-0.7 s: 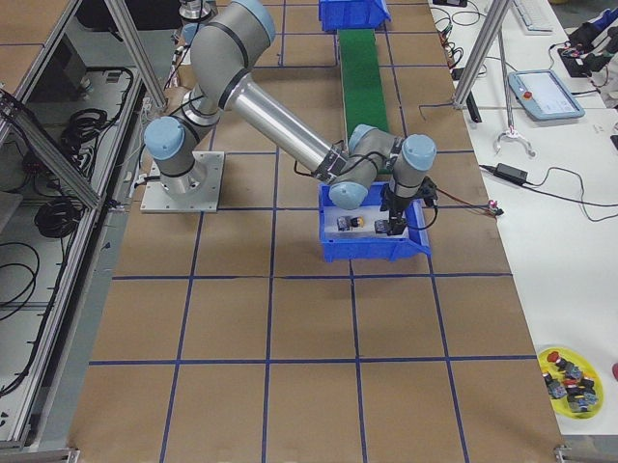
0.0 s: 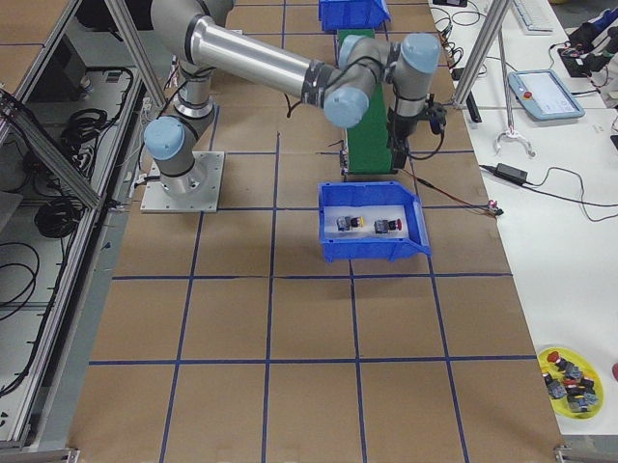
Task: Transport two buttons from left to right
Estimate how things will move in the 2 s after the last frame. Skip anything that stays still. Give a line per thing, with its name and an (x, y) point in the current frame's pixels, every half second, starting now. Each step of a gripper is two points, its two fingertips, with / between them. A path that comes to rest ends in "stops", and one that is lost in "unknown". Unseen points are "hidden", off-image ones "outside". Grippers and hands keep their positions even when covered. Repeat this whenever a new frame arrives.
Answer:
robot's right gripper: (390, 147)/(392, 170) (357, 76)/(355, 95) (332, 67)/(331, 85) stops

